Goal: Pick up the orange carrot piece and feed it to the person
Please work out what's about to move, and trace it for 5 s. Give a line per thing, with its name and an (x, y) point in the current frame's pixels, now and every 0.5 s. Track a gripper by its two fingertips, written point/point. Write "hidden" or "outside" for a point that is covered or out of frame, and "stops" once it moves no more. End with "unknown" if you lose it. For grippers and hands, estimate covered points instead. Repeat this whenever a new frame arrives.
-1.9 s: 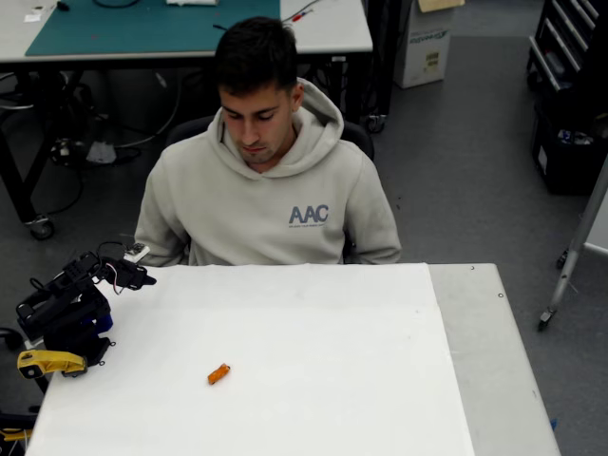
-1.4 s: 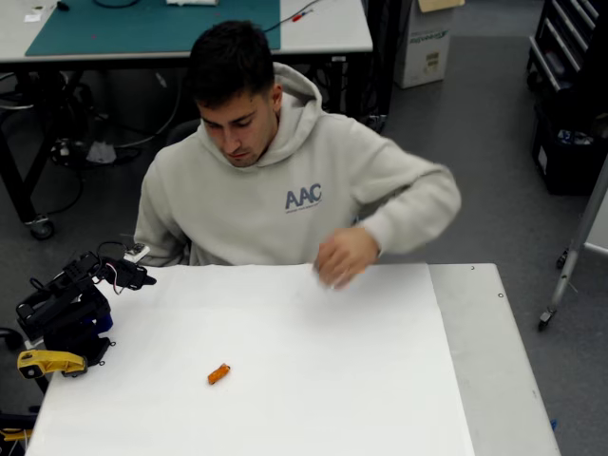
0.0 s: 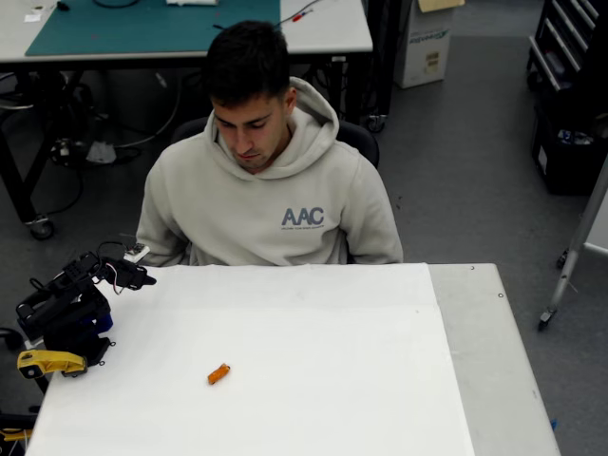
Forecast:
gripper: (160, 278)/(160, 279) (160, 278)/(160, 279) (160, 278)/(160, 279) (160, 278)/(160, 279) (162, 267)/(163, 268) (177, 260)/(177, 260) (197, 277)/(197, 278) (199, 317)/(200, 318) (206, 334)/(207, 335) (219, 353)/(219, 353) (220, 362)/(220, 362)

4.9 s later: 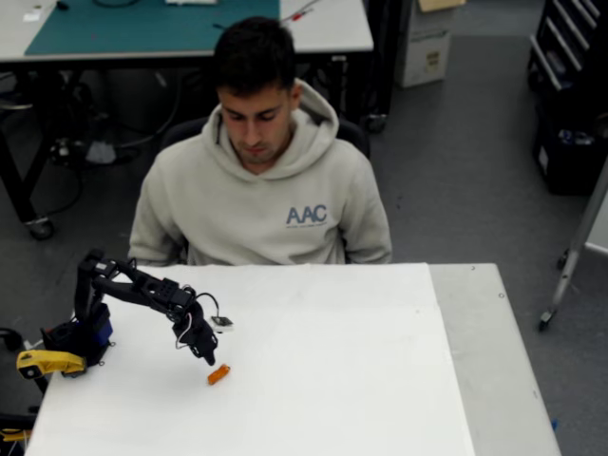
orange carrot piece: (219, 374) (219, 374) (219, 374) (219, 374) (219, 374) (218, 374) (218, 373) (223, 369) (250, 354) (263, 318) (267, 268)
gripper: (219, 362)/(220, 363) (217, 367)/(217, 367) (219, 365)/(220, 367) (219, 365)/(222, 377) (215, 372)/(218, 385) (215, 373)/(219, 386) (215, 377)/(217, 381) (215, 377)/(216, 381) (239, 370)/(240, 374) (276, 306)/(276, 307) (280, 246)/(281, 247)

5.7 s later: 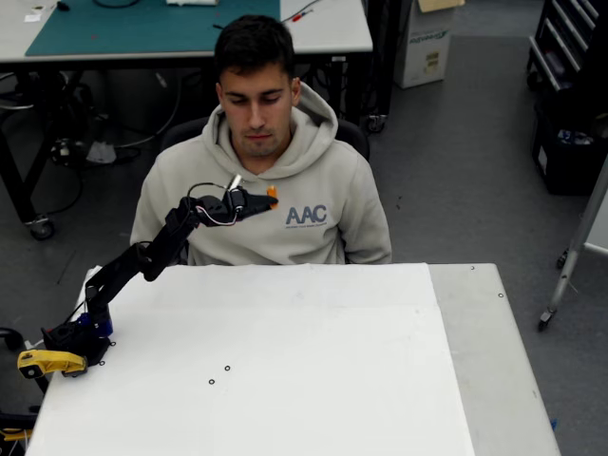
orange carrot piece: (273, 198) (268, 183) (262, 169) (259, 159) (261, 158) (261, 154) (263, 152) (263, 150) stops
gripper: (278, 198)/(279, 197) (273, 165)/(273, 164) (266, 159)/(267, 157) (264, 156)/(265, 155) (267, 158)/(267, 157) (269, 159)/(270, 155) (279, 171)/(279, 170) (285, 183)/(285, 183) (266, 195)/(267, 196) (237, 225)/(237, 225) (204, 241)/(204, 241)

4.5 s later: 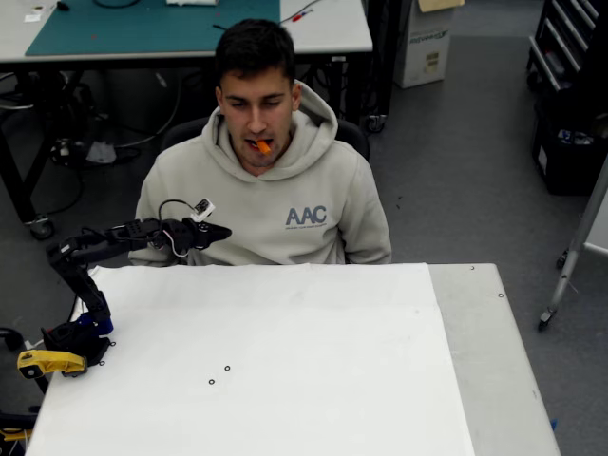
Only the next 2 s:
gripper: (237, 225)/(237, 225) (204, 241)/(204, 241) (183, 243)/(183, 244) (179, 258)/(180, 258) (160, 288)/(160, 288)

